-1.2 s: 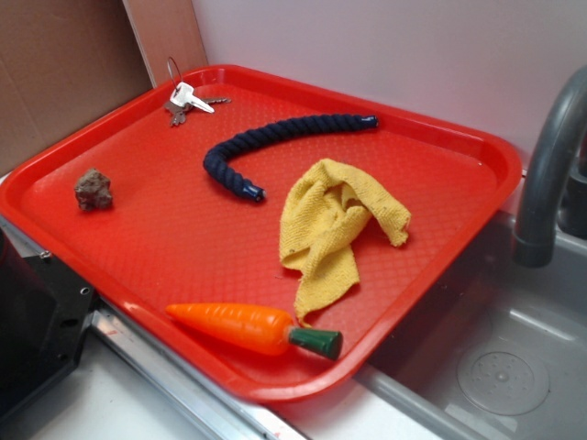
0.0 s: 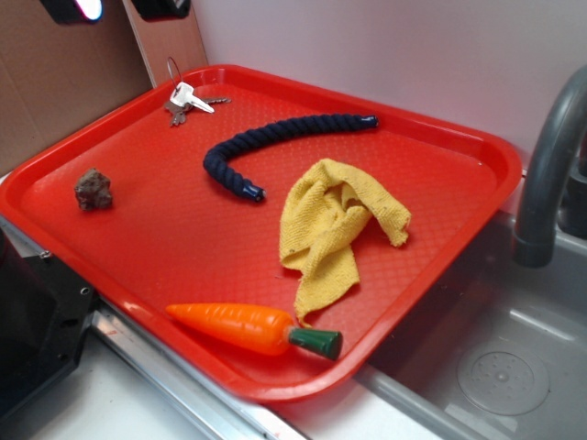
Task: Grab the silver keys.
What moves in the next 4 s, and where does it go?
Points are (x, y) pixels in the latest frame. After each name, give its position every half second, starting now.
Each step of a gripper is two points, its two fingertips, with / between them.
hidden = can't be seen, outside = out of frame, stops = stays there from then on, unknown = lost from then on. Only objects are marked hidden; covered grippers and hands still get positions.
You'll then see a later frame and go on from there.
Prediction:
robot gripper: (93, 20)/(148, 19) (110, 45)/(162, 41) (129, 63)/(179, 58) (152, 72)/(200, 66) (155, 77)/(201, 71) (154, 84)/(197, 79) (158, 90)/(191, 86) (169, 91)/(182, 90) (172, 93)/(179, 93)

